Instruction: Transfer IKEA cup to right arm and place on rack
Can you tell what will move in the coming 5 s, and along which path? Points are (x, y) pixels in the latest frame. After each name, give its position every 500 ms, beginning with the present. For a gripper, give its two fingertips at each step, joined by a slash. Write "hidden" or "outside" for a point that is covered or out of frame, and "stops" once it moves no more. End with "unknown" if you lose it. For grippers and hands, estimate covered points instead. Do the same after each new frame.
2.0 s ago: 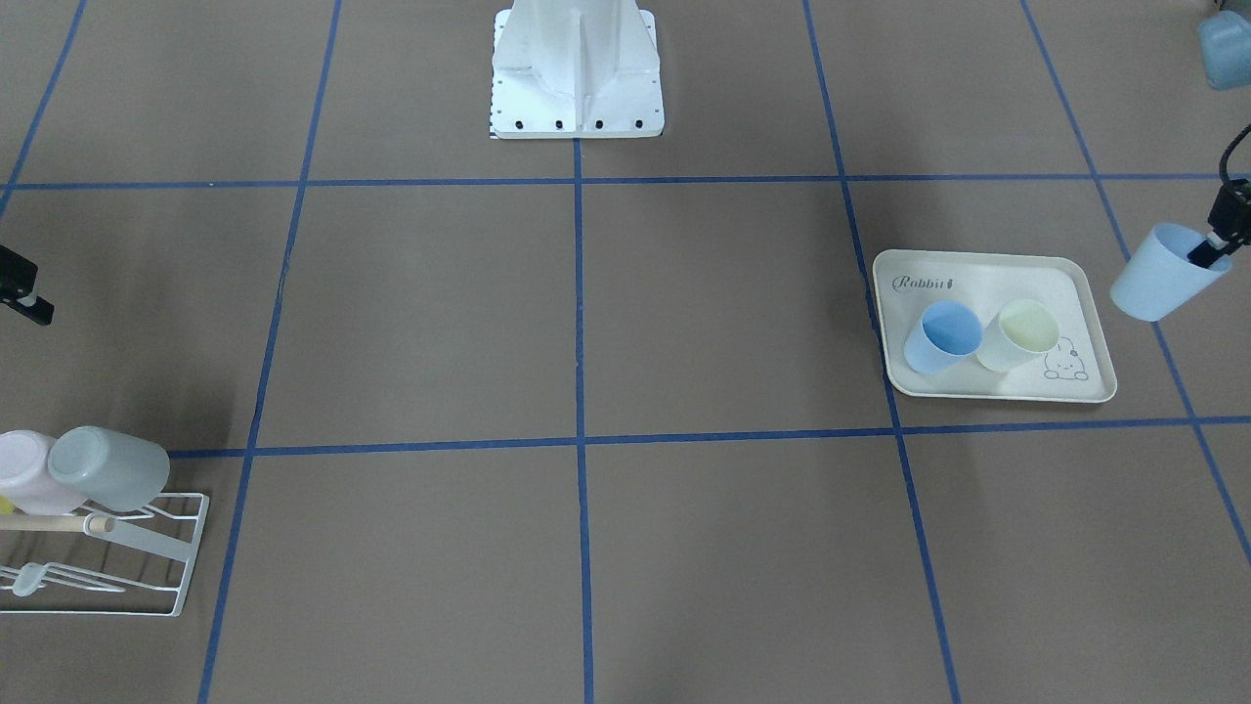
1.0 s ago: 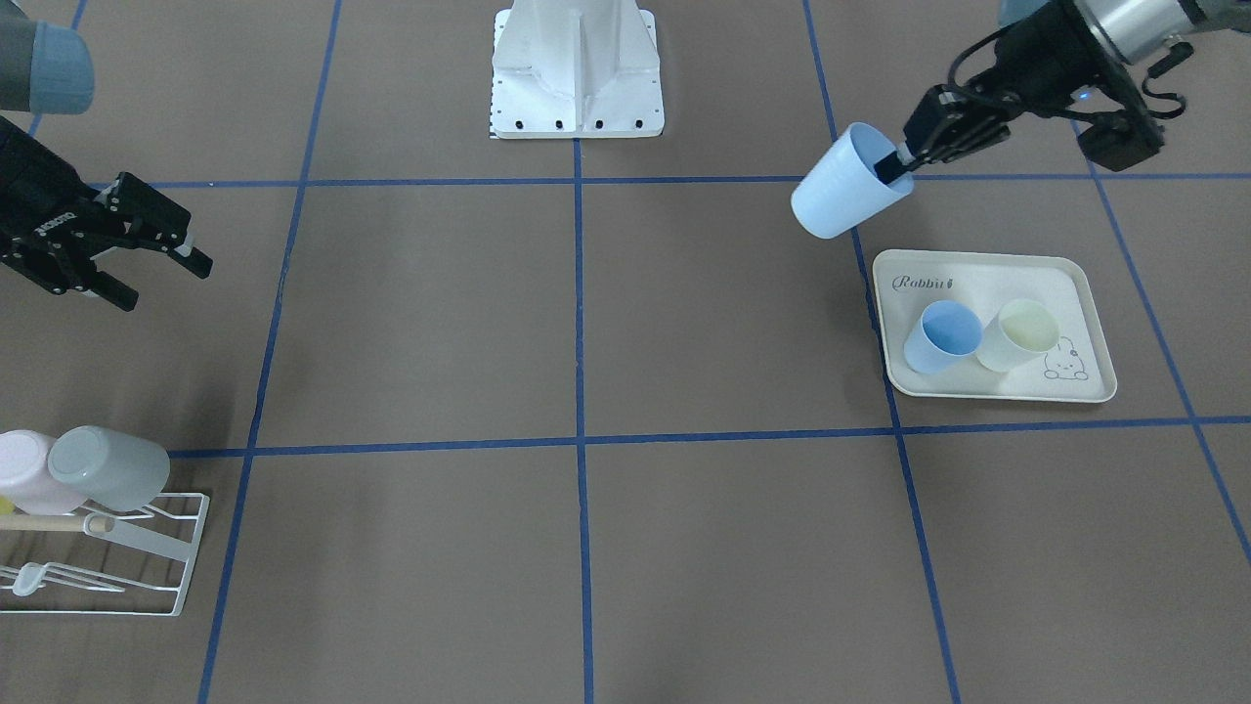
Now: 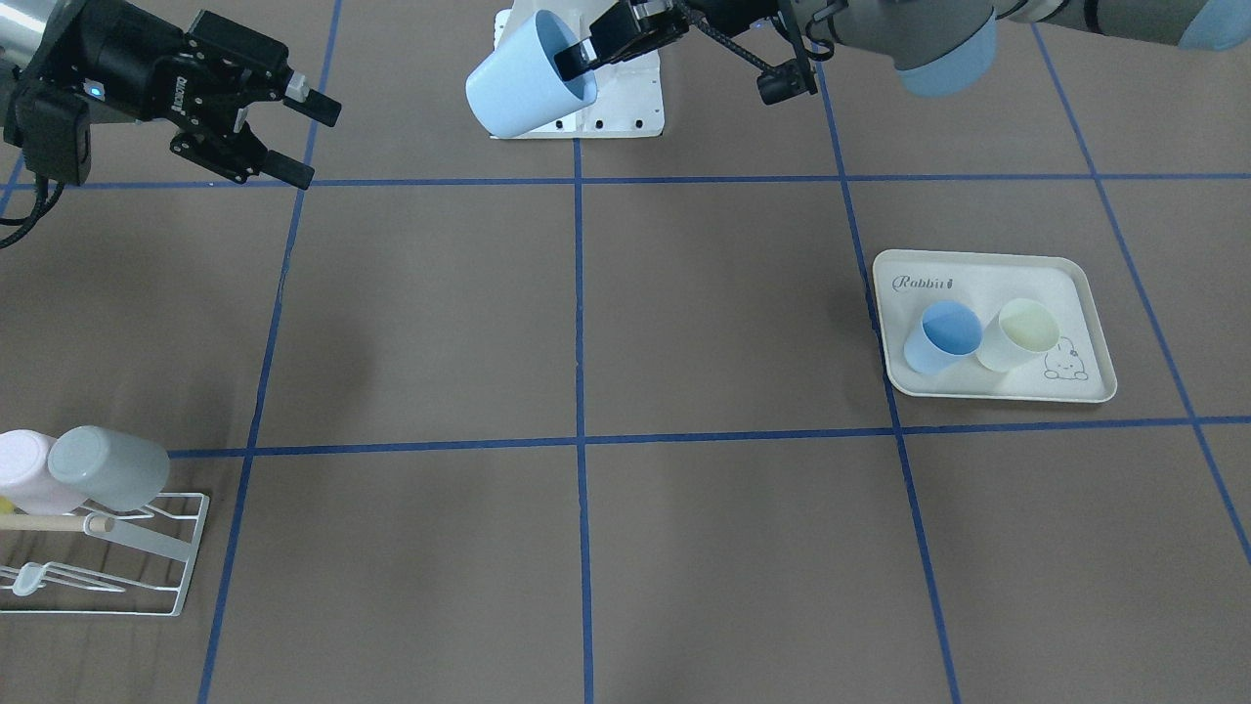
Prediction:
light blue cup: (530, 76) (538, 74) (546, 71) (554, 69) (548, 58) (540, 47) (534, 41) (533, 38) (530, 39) (521, 61) (512, 83)
robot's left gripper: (563, 74)/(562, 74) (563, 86)/(563, 87) (583, 71)/(583, 72) (579, 49)/(579, 50) (571, 31)/(571, 32) (566, 20)/(566, 21) (560, 12)/(560, 13) (558, 6)/(558, 7) (559, 6)/(559, 7) (560, 4)/(560, 11) outside/(587, 35)
robot's right gripper: (338, 122)/(312, 181) (384, 32)/(382, 112) outside/(435, 83) outside/(461, 89) outside/(486, 90) outside/(501, 95) outside/(508, 96) outside/(514, 91) outside/(517, 86) stops

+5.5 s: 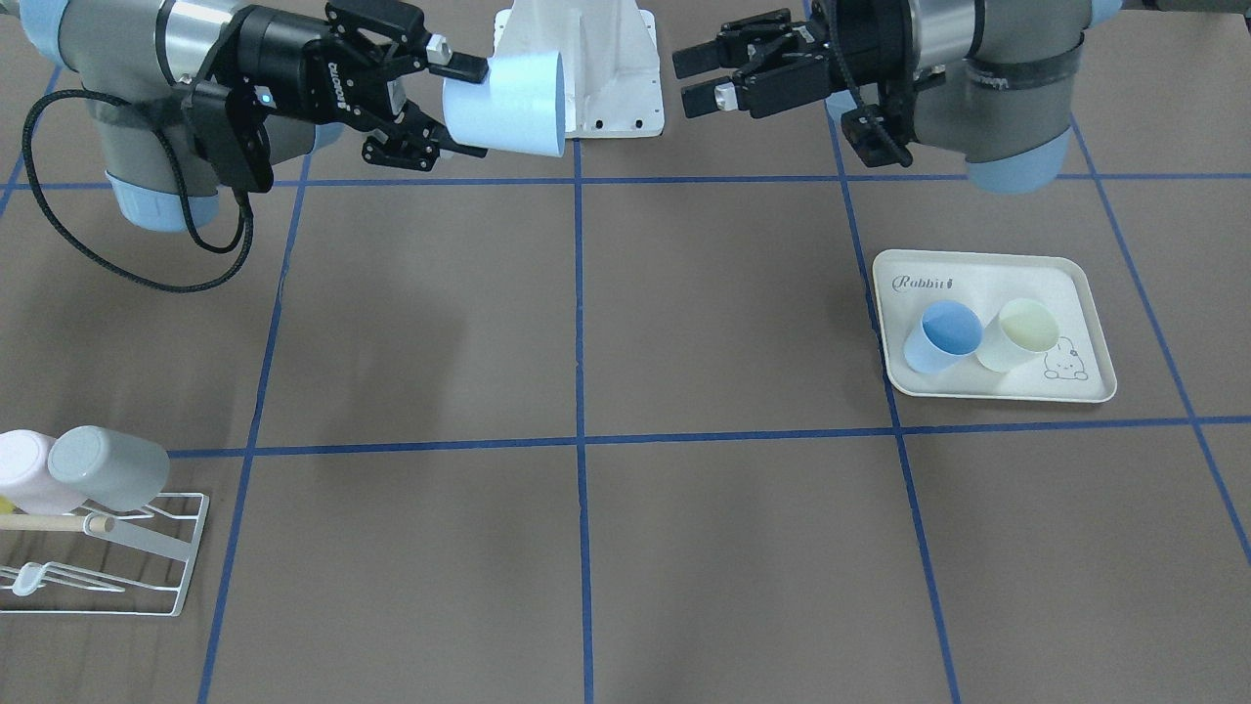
light blue cup: (504, 104) (363, 236) (222, 369) (90, 492) (1, 570) (10, 577) (19, 585) (28, 589) (39, 585) (50, 587) (62, 588)
robot's left gripper: (672, 71)/(680, 104) (772, 208)/(762, 218) (894, 297)/(874, 309) (1016, 357)/(979, 372) (1054, 370)/(1011, 387) (1053, 369)/(1010, 387) (1053, 368)/(1010, 386) (1052, 365)/(1008, 382) (1065, 360)/(1019, 376) (1116, 339)/(1062, 350) (1120, 309)/(1065, 323)
robot's right gripper: (485, 79)/(488, 145) (439, 261)/(413, 309) (284, 393)/(226, 425) (89, 465)/outside outside outside outside (16, 592)/outside (37, 585)/outside (53, 575)/outside (45, 574)/outside

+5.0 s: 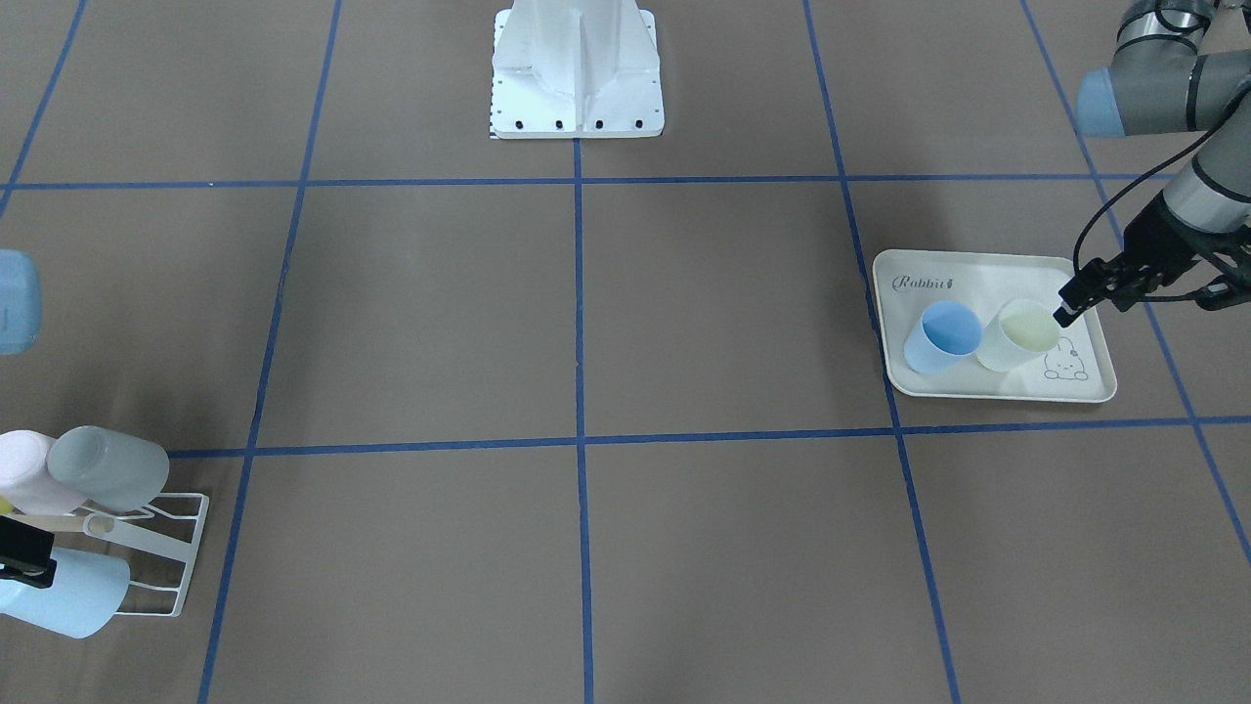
cream white cup: (1018, 334) (1020, 330) (1026, 321) (1045, 304) (1064, 287) (965, 241) (837, 190) (714, 157) (639, 136) (628, 130) (634, 104)
robot's left gripper: (1116, 308)/(1062, 322) (1086, 305)/(1033, 319) (1051, 318)/(1042, 320) (1093, 316)/(1091, 316) (1106, 279)/(1104, 280) (1040, 245)/(1038, 246) (871, 178)/(869, 179) (725, 157)/(723, 157) (664, 133)/(662, 133) (660, 119)/(659, 120) (668, 74)/(668, 76)
robot's right gripper: (44, 574)/outside (47, 567)/outside (46, 557)/outside (47, 552)/outside (70, 476)/outside (142, 340)/(47, 358) (297, 245)/(221, 275) (410, 165)/(349, 215) (499, 87)/(458, 159) (514, 57)/(481, 139) (533, 37)/(512, 126)

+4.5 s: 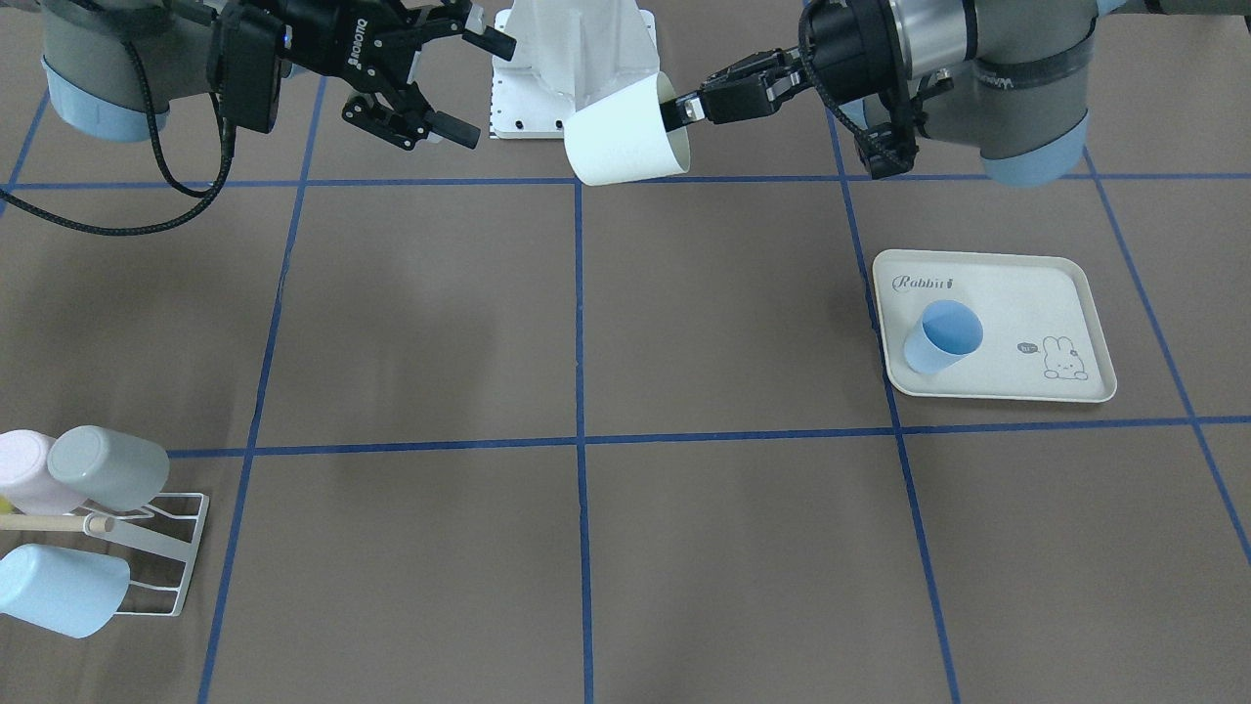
cream white cup: (628, 131) (634, 105) (640, 79) (645, 57) (642, 49) (640, 45) (638, 44) (636, 43) (635, 42) (627, 39) (582, 61)
robot's left gripper: (659, 121)/(659, 122) (667, 75)/(668, 77) (674, 52)/(674, 54) (674, 31)/(675, 33) (672, 16)/(673, 18) (669, 17)/(670, 19) (668, 17)/(669, 20) (666, 15)/(666, 18) (666, 15)/(666, 19) outside/(688, 39) (742, 42)/(766, 80)
robot's right gripper: (514, 58)/(480, 139) (532, 37)/(511, 127) (569, 8)/(562, 102) outside/(600, 93) (607, 2)/(605, 99) outside/(612, 91) outside/(619, 87) (619, 2)/(620, 87) (621, 6)/(622, 82) (620, 1)/(622, 78) (584, 14)/(587, 90)

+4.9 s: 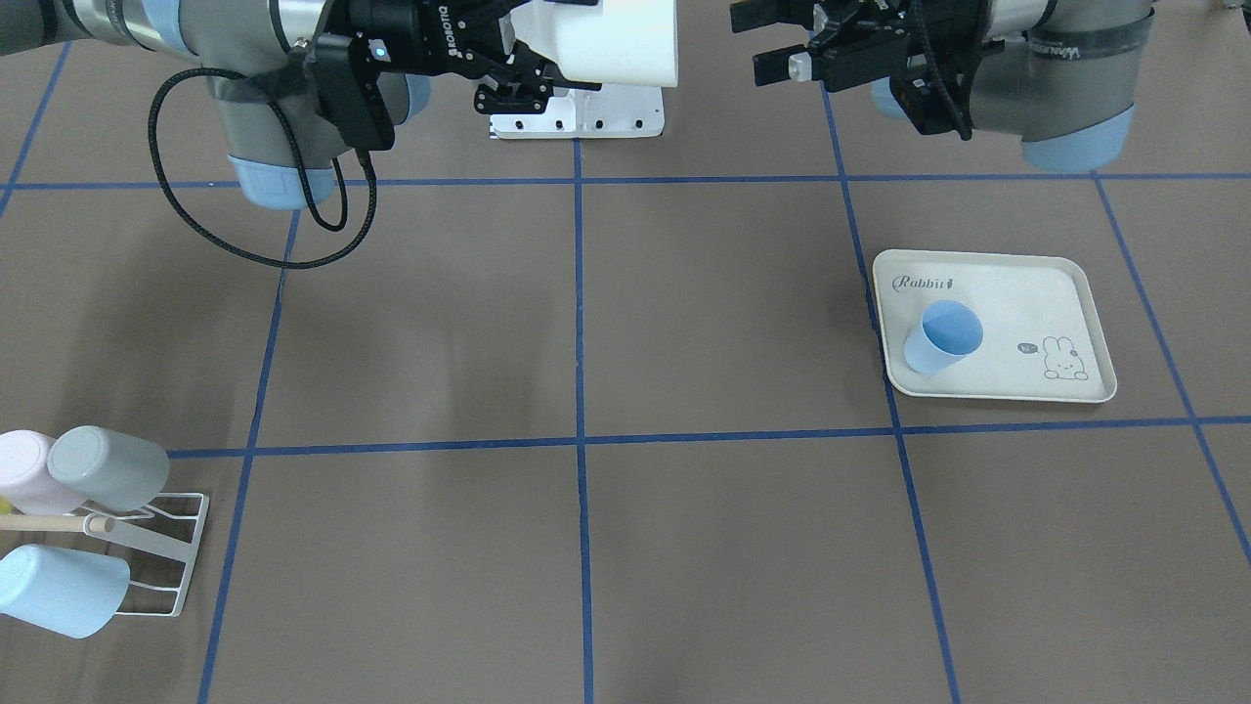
cream white cup: (616, 37) (449, 157) (283, 276) (150, 372) hidden hidden hidden hidden hidden hidden hidden
robot's left gripper: (730, 24)/(752, 70) (791, 148)/(802, 157) (901, 249)/(899, 262) (975, 295)/(961, 312) (995, 317)/(972, 338) (997, 317)/(974, 339) (997, 310)/(974, 330) (1000, 299)/(976, 317) stops
robot's right gripper: (599, 1)/(602, 79) (505, 136)/(495, 200) (333, 280)/(299, 323) (116, 355)/(52, 377) outside outside outside outside outside outside outside

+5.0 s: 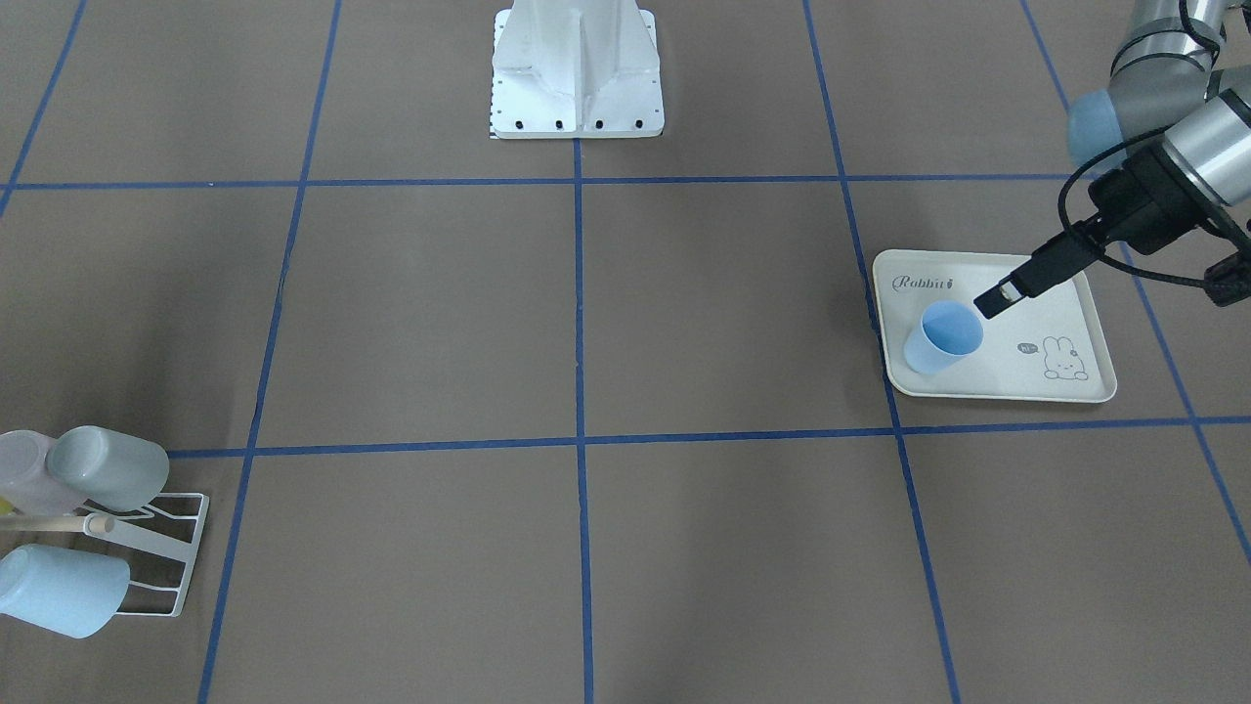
robot's left gripper: (1004, 293)/(981, 310) (1002, 290)/(980, 306) (1000, 285)/(978, 301) (998, 279)/(975, 294) (993, 263)/(969, 278) (991, 257)/(966, 273) (990, 256)/(965, 272) (989, 256)/(965, 272) (999, 257)/(974, 273) (1037, 271)/(1005, 285) (1050, 298)/(1000, 312)
robot's right gripper: outside outside outside outside outside outside outside outside outside (4, 568)/outside (4, 493)/outside

